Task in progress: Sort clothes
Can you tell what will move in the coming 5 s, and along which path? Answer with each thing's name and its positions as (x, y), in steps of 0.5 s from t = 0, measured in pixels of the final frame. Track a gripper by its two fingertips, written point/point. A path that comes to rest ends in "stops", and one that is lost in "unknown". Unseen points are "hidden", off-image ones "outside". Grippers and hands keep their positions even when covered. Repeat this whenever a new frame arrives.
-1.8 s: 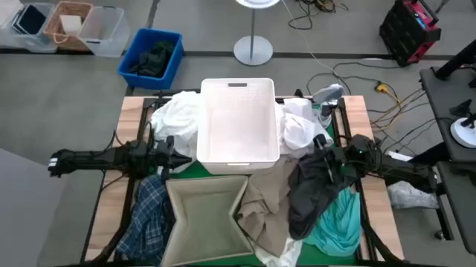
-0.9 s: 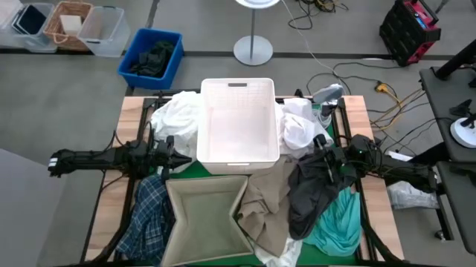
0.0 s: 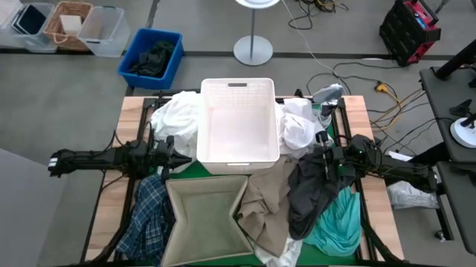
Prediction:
robot's left gripper: (191, 160)/(191, 160) (190, 158)/(190, 158) (175, 142)/(175, 142) (165, 125)/(165, 125) (152, 116)/(152, 116) (133, 101)/(133, 101) (103, 81)/(103, 81) (69, 61)/(69, 61) (127, 90)/(127, 90) (168, 105)/(168, 105) (185, 132)/(185, 132)
robot's right gripper: (300, 160)/(300, 160) (299, 154)/(299, 154) (310, 142)/(310, 142) (310, 132)/(310, 132) (301, 134)/(301, 134) (306, 132)/(306, 131) (299, 119)/(299, 119) (284, 104)/(284, 104) (282, 100)/(282, 99) (278, 94)/(278, 94) (264, 94)/(264, 94)

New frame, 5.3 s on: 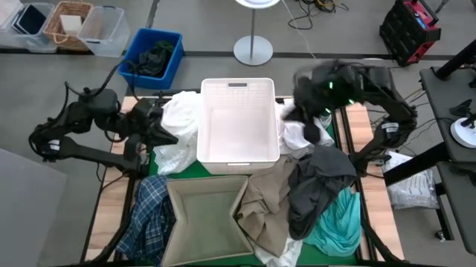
dark gray garment: (317, 187) (317, 187) (317, 187) (317, 187) (317, 187) (317, 187) (316, 188) (313, 181) (310, 168) (306, 155) (292, 137)
robot's left gripper: (176, 141)/(176, 141) (176, 123)/(176, 123) (184, 121)/(184, 121) (189, 121)/(189, 121) (189, 121)/(189, 121) (189, 121)/(189, 121) (189, 120)/(189, 120) (189, 118)/(189, 118) (183, 109)/(183, 109) (181, 107)/(181, 107) (180, 103)/(180, 103)
robot's right gripper: (286, 122)/(286, 122) (306, 128)/(306, 127) (308, 142)/(308, 142) (309, 145)/(309, 144) (313, 157)/(313, 146) (326, 171)/(326, 157) (323, 177)/(325, 164) (322, 172)/(323, 170) (314, 156)/(314, 156) (312, 139)/(312, 139) (305, 125)/(305, 125)

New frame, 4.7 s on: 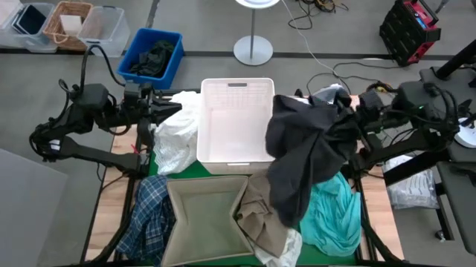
dark gray garment: (305, 150) (283, 129) (260, 109) (251, 99) (247, 101) (242, 111) (237, 123) (241, 131) stops
robot's left gripper: (181, 107)/(181, 107) (175, 97)/(175, 97) (170, 99)/(170, 99) (173, 101)/(173, 101) (171, 98)/(171, 98) (168, 95)/(168, 95) (168, 96)/(168, 96) (170, 98)/(170, 98) (173, 102)/(173, 102) (179, 98)/(179, 98) (180, 98)/(180, 98)
robot's right gripper: (316, 131)/(316, 131) (295, 118)/(295, 118) (264, 73)/(264, 72) (257, 61)/(257, 61) (248, 69)/(248, 69) (235, 72)/(235, 72) (232, 107)/(232, 107) (239, 130)/(239, 130) (235, 130)/(237, 124) (230, 111)/(233, 100) (231, 113)/(231, 113)

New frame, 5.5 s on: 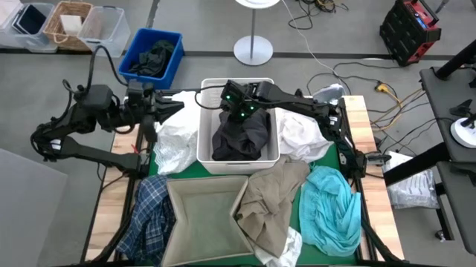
robot's left gripper: (184, 105)/(184, 105) (186, 107)/(186, 107) (188, 109)/(188, 109) (189, 110)/(189, 110) (203, 110)/(203, 110) (227, 104)/(227, 104) (218, 86)/(218, 86) (219, 91)/(219, 91) (210, 103)/(210, 103) (190, 116)/(190, 116) (180, 119)/(180, 119)
robot's right gripper: (230, 124)/(230, 124) (234, 118)/(234, 118) (238, 130)/(238, 130) (237, 128)/(237, 128) (252, 109)/(253, 105) (269, 86)/(269, 86) (255, 100)/(255, 100) (253, 100)/(253, 100) (254, 111)/(254, 111) (244, 128)/(244, 128) (243, 133)/(243, 133)

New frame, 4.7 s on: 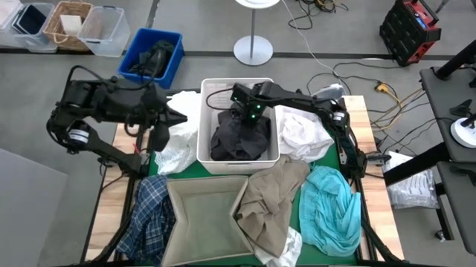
robot's left gripper: (186, 120)/(186, 120) (181, 120)/(181, 120) (181, 121)/(181, 121) (184, 117)/(184, 117) (185, 115)/(185, 115) (188, 115)/(188, 115) (188, 114)/(188, 114) (189, 115)/(189, 115) (202, 122)/(202, 122) (211, 127)/(211, 127) (207, 121)/(207, 121)
robot's right gripper: (243, 131)/(243, 131) (243, 135)/(243, 135) (243, 138)/(243, 138) (242, 136)/(242, 136) (236, 128)/(237, 124) (235, 128)/(237, 121) stops

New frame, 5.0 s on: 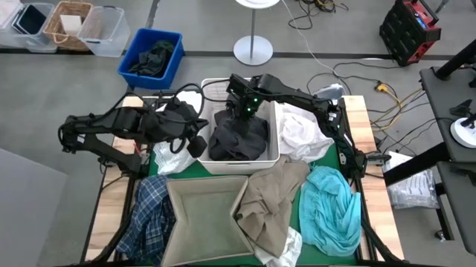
robot's left gripper: (207, 121)/(207, 121) (205, 121)/(205, 121) (202, 114)/(202, 114) (204, 113)/(204, 113) (202, 111)/(202, 111) (192, 126)/(192, 126) (178, 110)/(178, 110) (183, 113)/(183, 113) (182, 116)/(182, 116) (185, 114)/(185, 114) (187, 116)/(187, 116)
robot's right gripper: (236, 127)/(239, 120) (235, 126)/(237, 120) (234, 124)/(236, 119) (236, 120)/(238, 113) (241, 108)/(242, 102) (253, 106)/(255, 101) (269, 132)/(269, 127) (280, 146)/(281, 141) (296, 138)/(298, 131) (300, 136)/(307, 126) (304, 134)/(311, 122)

